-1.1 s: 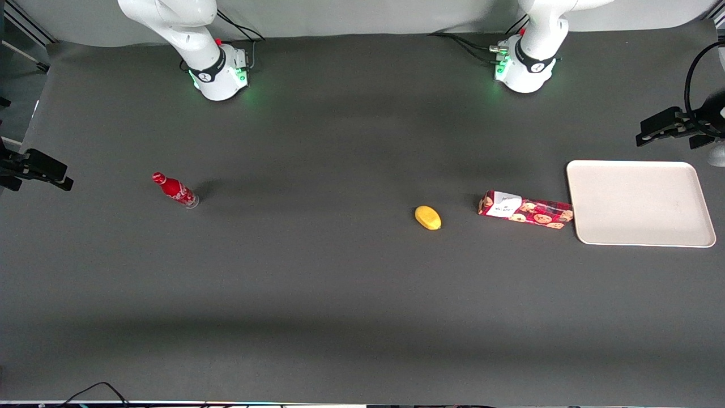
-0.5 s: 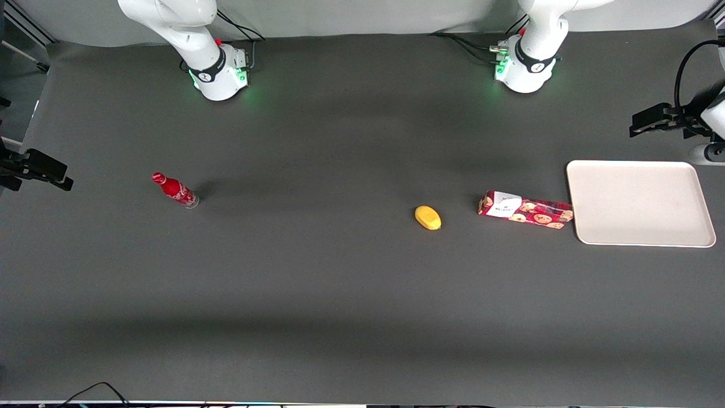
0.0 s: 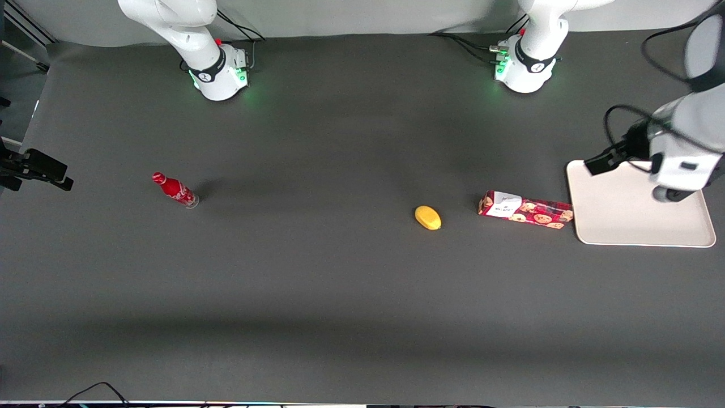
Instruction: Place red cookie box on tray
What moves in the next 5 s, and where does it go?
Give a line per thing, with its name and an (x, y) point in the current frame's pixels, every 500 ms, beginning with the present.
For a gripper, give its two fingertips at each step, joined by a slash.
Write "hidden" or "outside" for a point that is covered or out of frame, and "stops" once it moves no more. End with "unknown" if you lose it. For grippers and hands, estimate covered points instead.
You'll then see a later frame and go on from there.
red cookie box: (526, 210) (526, 210) (526, 210) (525, 211) (528, 210) (580, 200) (638, 195) (682, 197) (723, 199) (704, 198) (700, 199)
gripper: (586, 166)/(621, 142) (547, 204)/(569, 179) (530, 219)/(548, 197) (522, 218)/(534, 202) (525, 211)/(528, 209) (566, 205)/(569, 203) (682, 176)/(686, 174) outside (720, 199)/(724, 199) (693, 197)/(704, 198) (714, 200)/outside

